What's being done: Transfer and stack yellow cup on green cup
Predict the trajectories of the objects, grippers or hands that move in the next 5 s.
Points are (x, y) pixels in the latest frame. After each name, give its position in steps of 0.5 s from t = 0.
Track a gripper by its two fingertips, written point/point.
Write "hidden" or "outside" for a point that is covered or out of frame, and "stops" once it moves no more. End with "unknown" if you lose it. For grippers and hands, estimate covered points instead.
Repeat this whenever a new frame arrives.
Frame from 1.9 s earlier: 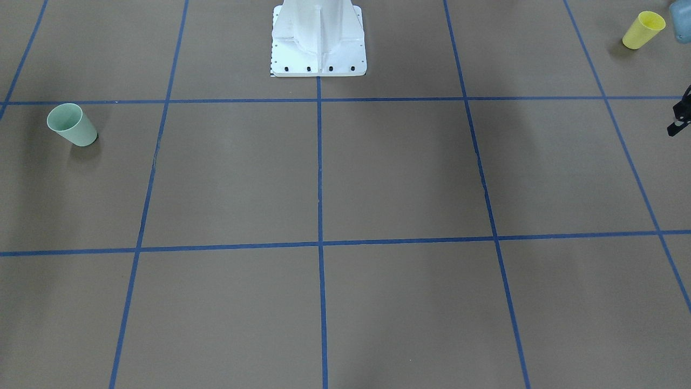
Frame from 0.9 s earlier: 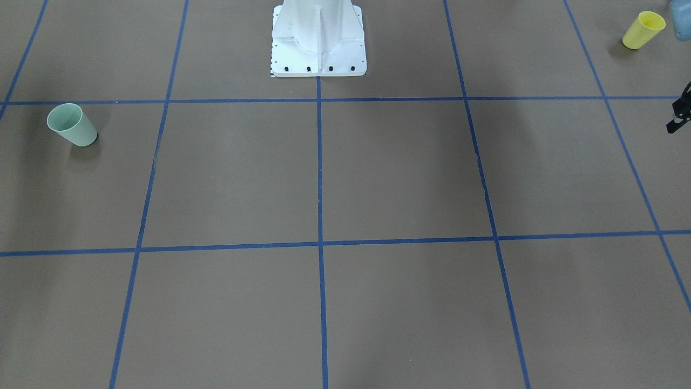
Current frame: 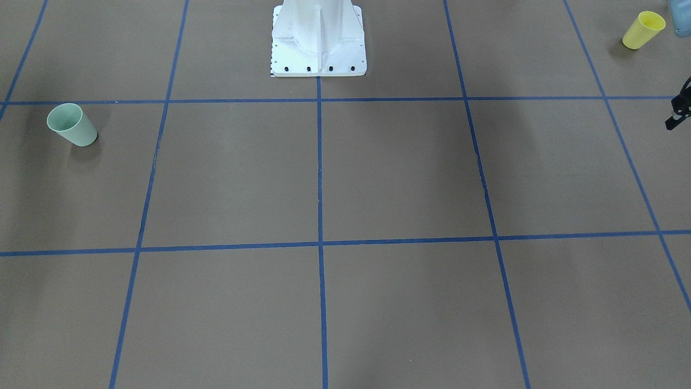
robot's left gripper: outside/(669, 128) outside/(669, 131) outside/(675, 132) outside/(686, 138) outside/(681, 142) (690, 89)/outside (676, 60)/(690, 90) (634, 41)/(653, 65) (622, 31)/(642, 52) (625, 30)/(646, 51) (630, 28)/(651, 49)
robot's right gripper: outside outside outside outside outside outside outside outside (2, 180)/outside (9, 180)/outside (16, 180)/outside

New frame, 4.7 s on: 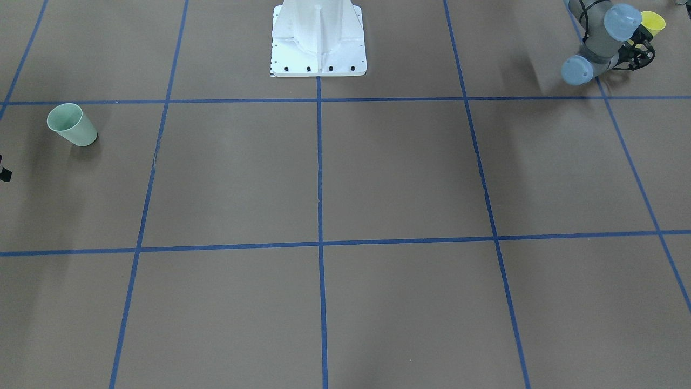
robot's left gripper: (629, 30)/(649, 51) (630, 27)/(651, 47) (632, 26)/(654, 45) (631, 23)/(653, 43) (632, 21)/(653, 39) (651, 17)/(667, 31) outside outside outside outside outside
robot's right gripper: (13, 180)/outside (18, 180)/outside (21, 181)/outside (22, 182)/outside (24, 183)/outside (25, 182)/outside (26, 182)/outside (29, 181)/outside (33, 180)/outside (34, 185)/outside (35, 189)/outside

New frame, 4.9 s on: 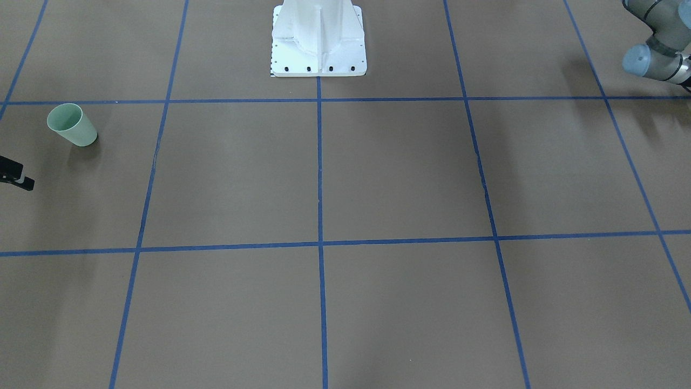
yellow cup: hidden hidden hidden hidden hidden hidden hidden (534, 268) (441, 243) (348, 218) (299, 195)
robot's left gripper: outside outside outside outside outside outside (661, 266)/(634, 278) (527, 277)/(497, 278) (409, 252)/(378, 246) (336, 228)/(308, 214) (304, 205)/(283, 184)
robot's right gripper: (35, 189)/outside (39, 184)/(3, 193) (40, 183)/(4, 192) (40, 184)/(4, 192) (41, 186)/(5, 194) (42, 188)/(6, 196) (44, 192)/(8, 199) (47, 198)/(10, 205) (76, 206)/(37, 216) (150, 219)/(107, 229) (211, 207)/(169, 219)

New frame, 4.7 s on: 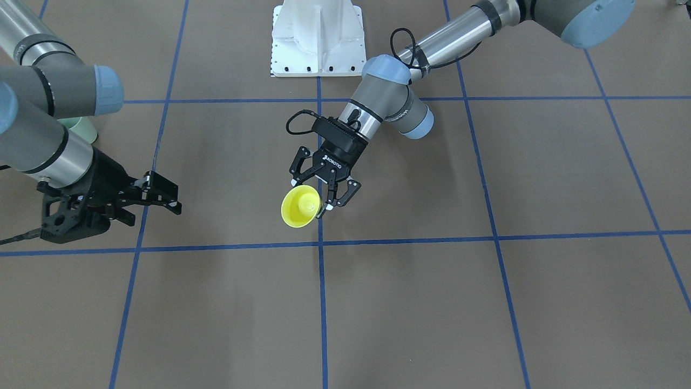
yellow cup: (302, 205) (295, 185) (290, 171) (289, 165) (289, 162) (289, 159) (288, 157) (287, 156) (286, 151) (279, 146) (212, 143)
robot's left gripper: (316, 217)/(292, 199) (297, 193)/(278, 171) (302, 186)/(284, 163) (299, 180)/(282, 158) (300, 178)/(283, 156) (297, 173)/(281, 152) (294, 170)/(278, 148) (294, 169)/(278, 148) (292, 168)/(276, 145) (297, 167)/(275, 138) (303, 162)/(281, 132)
robot's right gripper: (181, 214)/(138, 225) (233, 199)/(190, 212) (263, 181)/(222, 197) (277, 170)/(239, 186) (284, 162)/(249, 177) (285, 156)/(259, 168) (286, 156)/(263, 166) (278, 159)/(272, 162) (277, 159)/(272, 161) (271, 157)/(270, 157) (247, 158)/(246, 158)

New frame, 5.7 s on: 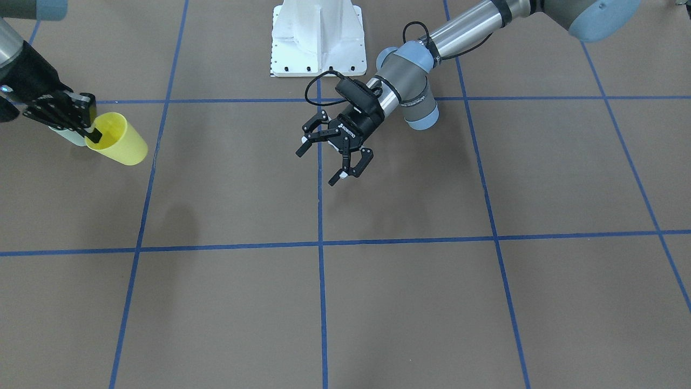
yellow cup: (118, 139) (94, 126) (71, 113) (48, 101) (50, 103) (52, 105) (55, 109) (61, 114) (66, 119) stops
robot's left gripper: (328, 183)/(299, 156) (355, 216)/(321, 194) (385, 248)/(346, 228) (388, 251)/(349, 231) (388, 251)/(349, 231) (387, 251)/(349, 231) (385, 250)/(347, 230) (385, 249)/(346, 229) (409, 263)/(368, 249) (492, 290)/(447, 286) (588, 253)/(539, 246)
robot's right gripper: (102, 142)/(100, 142) (48, 110)/(47, 110) (35, 100)/(34, 100) (34, 98)/(32, 98) (39, 100)/(38, 100) (40, 102)/(38, 102) (40, 104)/(38, 103) (51, 111)/(30, 106) (52, 149)/(13, 142) (20, 201)/outside outside

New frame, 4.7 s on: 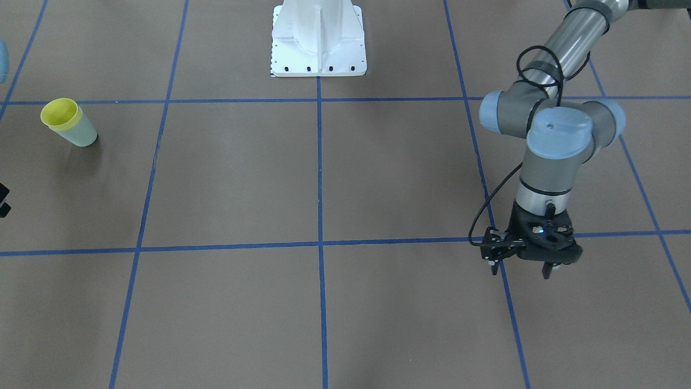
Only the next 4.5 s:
robot's left gripper: (541, 276)/(495, 272) (628, 226)/(580, 215) (660, 182)/(619, 172) (676, 173)/(635, 165) stops
robot's right gripper: (6, 215)/outside outside outside outside outside stops

